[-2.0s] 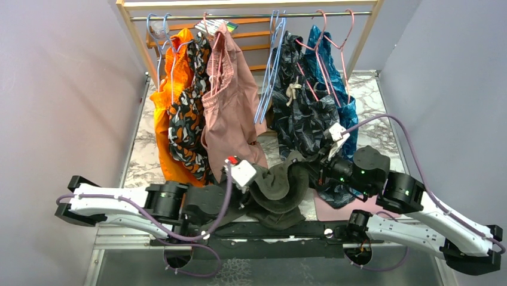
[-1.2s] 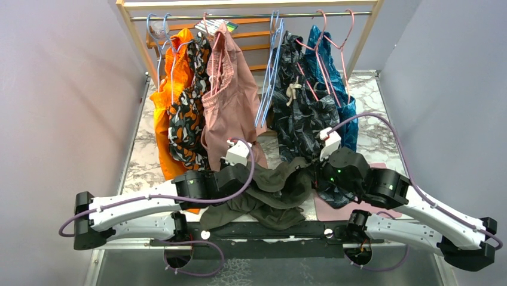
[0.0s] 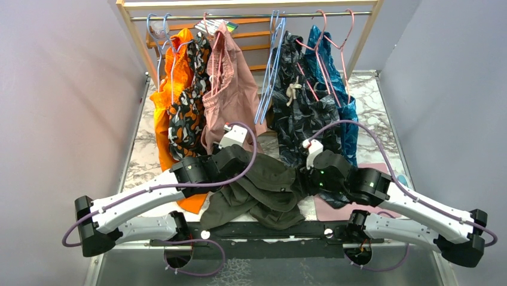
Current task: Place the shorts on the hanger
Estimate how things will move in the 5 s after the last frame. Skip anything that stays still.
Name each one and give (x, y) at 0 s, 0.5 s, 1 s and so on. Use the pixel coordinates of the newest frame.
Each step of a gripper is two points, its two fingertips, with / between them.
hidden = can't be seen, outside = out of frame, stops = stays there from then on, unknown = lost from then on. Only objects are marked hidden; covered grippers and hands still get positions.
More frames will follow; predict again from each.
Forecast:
robot's left gripper: (227, 158)/(227, 158) (228, 152)/(228, 152) (231, 149)/(231, 149) (232, 149)/(232, 149) (232, 149)/(232, 149) (233, 155)/(233, 155) (245, 170)/(246, 171) (236, 174)/(254, 183) (226, 178)/(245, 186) (221, 181)/(239, 186) (227, 184)/(237, 186)
robot's right gripper: (291, 185)/(300, 180) (274, 182)/(286, 170) (280, 190)/(288, 176) (278, 190)/(284, 177) (279, 187)/(284, 176) (289, 171)/(289, 171) (296, 173)/(296, 173) (302, 170)/(302, 170) stops

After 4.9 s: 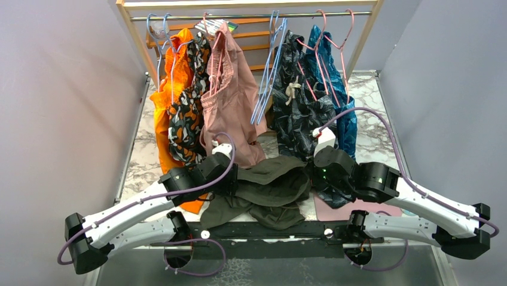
olive green shorts: (258, 194) (260, 185) (263, 169) (265, 165) (264, 172) (268, 174) (268, 183) (269, 184) (269, 183) (268, 189) (262, 198)
robot's left gripper: (226, 184)/(238, 186) (233, 175)/(233, 175) (218, 141)/(218, 141) (206, 127)/(206, 127) (227, 136)/(227, 136) (242, 150)/(242, 150) (243, 164)/(243, 164) (228, 173)/(228, 173) (222, 168)/(222, 168) (210, 171)/(210, 171) (220, 176)/(220, 176)
robot's right gripper: (305, 167)/(305, 167) (307, 165)/(307, 165) (331, 141)/(331, 141) (358, 138)/(358, 138) (331, 149)/(331, 149) (330, 153)/(330, 153) (311, 160)/(311, 160) (314, 165)/(314, 165) (325, 166)/(325, 166) (341, 174)/(341, 174) (319, 179)/(319, 179)

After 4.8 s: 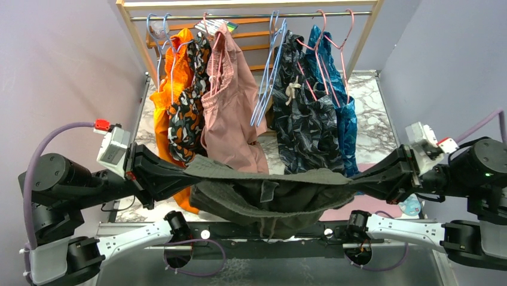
olive green shorts: (268, 194) (254, 204) stops
robot's left gripper: (202, 175)/(202, 175) (244, 175)/(244, 175) (240, 175)/(240, 175) (228, 182)/(228, 182) (230, 175)/(230, 175) (226, 176)/(226, 176) (226, 177)/(230, 177) (224, 177)/(239, 179) (226, 169)/(247, 174) (239, 156)/(256, 166) (248, 164)/(260, 178)
robot's right gripper: (342, 180)/(342, 180) (298, 168)/(298, 168) (310, 166)/(310, 166) (309, 163)/(309, 163) (307, 160)/(307, 160) (308, 153)/(308, 153) (305, 163)/(305, 163) (298, 168)/(305, 162) (293, 161)/(303, 150) (276, 116)/(292, 106) (271, 89)/(286, 84)

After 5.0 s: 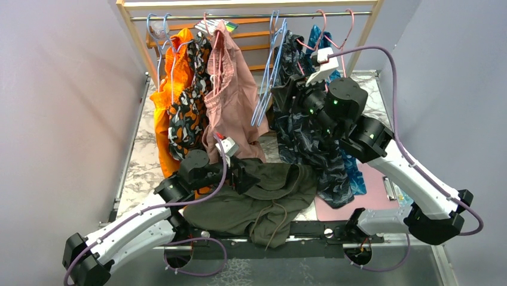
robot's right gripper: (272, 88)/(287, 84) (264, 94)/(276, 90) (268, 92)/(275, 90) (276, 86)/(288, 83) (278, 87)/(292, 81) (267, 88)/(278, 83) (265, 89)/(277, 84) (252, 97)/(264, 90) (252, 95)/(266, 90) (262, 93)/(277, 89) (284, 91)/(300, 86)

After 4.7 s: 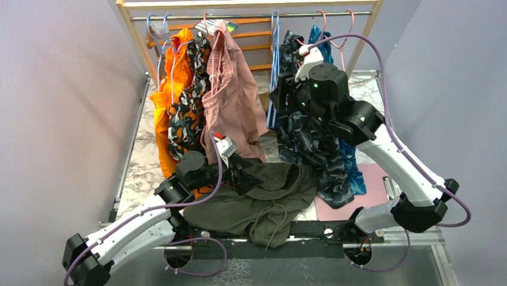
robot's right gripper: (271, 93)/(287, 89) (279, 88)/(293, 83) (271, 88)/(286, 83) (269, 89)/(284, 85) (276, 85)/(286, 82) (281, 84)/(290, 82) (286, 83)/(287, 83) (279, 82)/(279, 82) (270, 86)/(281, 82) (282, 78)/(292, 75) (266, 83)/(275, 79)

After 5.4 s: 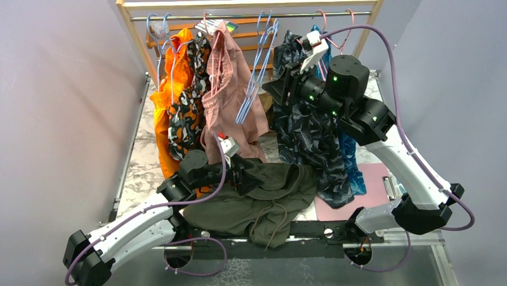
light blue wire hanger: (261, 68) (264, 70) (264, 69) (265, 69) (267, 70) (265, 70) (266, 69) (271, 69) stops
light blue wire hanger: (257, 67) (260, 69) (261, 68) (263, 69) (264, 70) (262, 70) (264, 69) (269, 69) stops
robot's left gripper: (255, 166)/(264, 181) (255, 166)/(264, 181) (255, 167)/(265, 181) (255, 167)/(265, 181) (255, 166)/(265, 181) (255, 166)/(265, 181) (255, 166)/(264, 181) (254, 164)/(265, 179) (256, 162)/(263, 175) (274, 144)/(288, 162) (257, 88)/(283, 101)
robot's right gripper: (263, 85)/(271, 80) (257, 87)/(266, 82) (255, 92)/(265, 86) (257, 90)/(267, 85) (255, 89)/(265, 84) (254, 89)/(265, 84) (256, 87)/(264, 84) (268, 87)/(270, 86) (271, 87)/(273, 86) (268, 93)/(276, 90) (276, 100)/(286, 96)

